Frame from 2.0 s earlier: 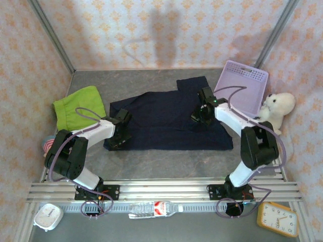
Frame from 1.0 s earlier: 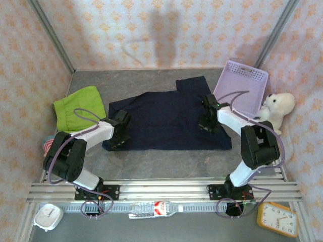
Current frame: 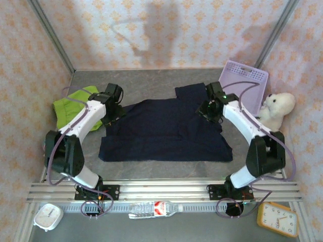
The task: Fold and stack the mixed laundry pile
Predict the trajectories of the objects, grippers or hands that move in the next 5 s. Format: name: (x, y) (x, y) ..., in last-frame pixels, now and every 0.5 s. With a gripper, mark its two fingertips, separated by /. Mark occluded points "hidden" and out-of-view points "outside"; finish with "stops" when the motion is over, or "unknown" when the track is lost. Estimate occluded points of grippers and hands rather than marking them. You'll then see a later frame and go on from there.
robot's left gripper: (110, 123)/(121, 116) (117, 113)/(127, 110) (113, 122)/(119, 116) (115, 116)/(117, 114) (115, 113)/(115, 113) (115, 113)/(115, 113) (115, 110)/(115, 110) (112, 102)/(112, 102) (110, 111)/(110, 111) (104, 129)/(110, 121) (120, 113)/(127, 107)
robot's right gripper: (200, 114)/(208, 119) (194, 99)/(201, 103) (194, 100)/(201, 104) (194, 94)/(201, 98) (199, 86)/(205, 90) (195, 89)/(202, 93) (197, 91)/(197, 91) (202, 79)/(202, 79) (208, 99)/(208, 99) (213, 118)/(224, 123) (191, 112)/(200, 115)

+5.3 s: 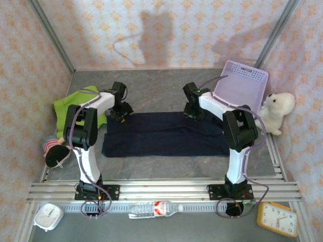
robot's left gripper: (124, 119)/(130, 114) (123, 120)/(129, 115) (122, 119)/(130, 113) (117, 117)/(127, 112) (116, 121)/(125, 115) (116, 120)/(125, 115) (115, 121)/(124, 115) (113, 121)/(122, 116) stops
robot's right gripper: (188, 116)/(195, 119) (196, 118)/(196, 118) (193, 128)/(198, 130) (194, 116)/(198, 118) (195, 139)/(199, 140) (200, 111)/(205, 113) (209, 113)/(209, 113) (212, 111)/(218, 113) (208, 111)/(208, 112) (225, 115)/(225, 115) (221, 113)/(227, 117)

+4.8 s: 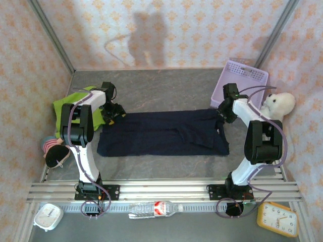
navy blue shirt: (164, 133) (164, 133) (163, 132) (151, 130) (145, 125) (146, 125) (152, 124) (161, 123) (167, 122) (170, 120) (169, 120)
robot's left gripper: (113, 122)/(122, 117) (117, 122)/(126, 117) (124, 128)/(132, 123) (117, 142)/(125, 135) (121, 118)/(128, 113) (129, 122)/(129, 122) (141, 124)/(141, 124) (149, 111)/(153, 108) (152, 115)/(157, 113) (154, 116)/(159, 114) (145, 116)/(155, 111)
robot's right gripper: (222, 114)/(227, 119) (203, 116)/(209, 119) (195, 120)/(200, 123) (170, 99)/(176, 103) (176, 91)/(183, 95) (177, 103)/(184, 108) (180, 89)/(186, 93) (182, 86)/(190, 92) (174, 95)/(183, 99) (169, 87)/(178, 93) (176, 93)/(187, 98)

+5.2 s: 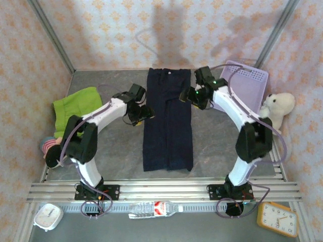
navy blue shirt: (169, 120) (169, 120) (169, 120) (169, 120) (168, 117) (168, 111) (168, 105) (168, 100) (168, 100) (168, 102) (169, 108)
robot's left gripper: (141, 122)/(152, 117) (138, 155)/(147, 152) (143, 166)/(150, 163) (151, 164)/(154, 162) (154, 154)/(154, 154) (151, 142)/(151, 142) (152, 118)/(152, 118) (150, 97)/(159, 92) (150, 110)/(155, 107) (151, 121)/(156, 119) (151, 135)/(158, 132)
robot's right gripper: (183, 100)/(194, 105) (192, 144)/(202, 149) (188, 160)/(196, 163) (189, 163)/(190, 163) (189, 154)/(189, 154) (188, 143)/(188, 143) (188, 120)/(188, 120) (183, 89)/(191, 96) (174, 109)/(177, 110) (176, 107)/(186, 114) (176, 121)/(187, 127)

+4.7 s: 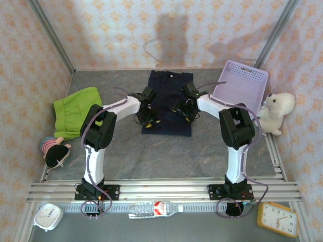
navy blue shirt: (169, 104) (169, 112) (169, 121) (169, 123) (169, 123) (169, 123) (169, 124) (167, 126) (168, 116) (169, 111) (170, 109)
robot's left gripper: (151, 125)/(157, 122) (149, 143)/(157, 140) (144, 144)/(154, 140) (133, 156)/(143, 151) (137, 155)/(145, 151) (140, 155)/(145, 153) (144, 154)/(144, 154) (140, 148)/(140, 148) (144, 113)/(144, 113) (151, 87)/(160, 81) (152, 100)/(158, 97)
robot's right gripper: (176, 112)/(186, 119) (177, 129)/(189, 135) (181, 141)/(194, 145) (185, 152)/(193, 155) (187, 152)/(188, 153) (187, 152)/(188, 152) (186, 154)/(186, 154) (184, 149)/(184, 149) (185, 124)/(185, 124) (186, 90)/(194, 99) (177, 96)/(180, 98)

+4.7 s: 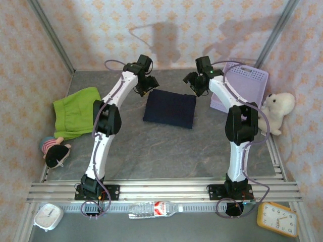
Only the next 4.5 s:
navy blue shirt: (170, 109) (171, 108) (170, 109) (166, 112) (166, 112) (162, 112) (150, 109) (138, 106) (119, 104) (103, 103)
robot's left gripper: (147, 93)/(155, 88) (157, 107)/(163, 105) (153, 114)/(158, 112) (139, 110)/(154, 104) (142, 107)/(157, 104) (150, 110)/(153, 110) (145, 108)/(146, 108) (124, 94)/(125, 94) (105, 90)/(106, 90) (93, 84)/(94, 84)
robot's right gripper: (186, 83)/(194, 91) (178, 103)/(181, 106) (182, 103)/(187, 106) (177, 99)/(191, 106) (180, 99)/(195, 107) (183, 101)/(199, 109) (187, 101)/(203, 109) (187, 102)/(203, 111) (183, 99)/(199, 107) (180, 97)/(196, 105)

